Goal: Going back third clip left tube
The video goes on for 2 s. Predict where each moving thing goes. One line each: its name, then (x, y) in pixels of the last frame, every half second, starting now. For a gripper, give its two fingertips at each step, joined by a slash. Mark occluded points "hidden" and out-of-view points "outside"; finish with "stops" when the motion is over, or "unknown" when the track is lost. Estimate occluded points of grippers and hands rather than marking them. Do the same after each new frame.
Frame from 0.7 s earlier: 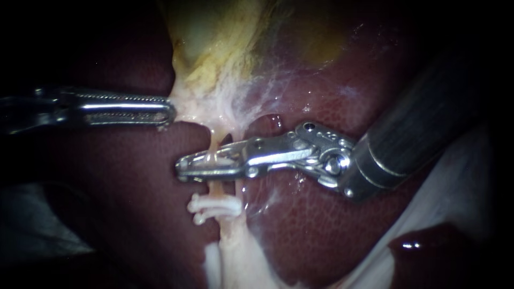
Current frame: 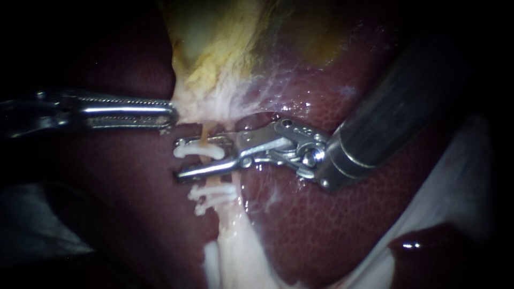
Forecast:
white surgical clip: (199, 150) (206, 151) (212, 152) stops
right gripper: (176, 145)/(175, 176) (188, 150)/(187, 183) (212, 149)/(210, 186) (274, 132)/(272, 176) (304, 135)/(304, 184)

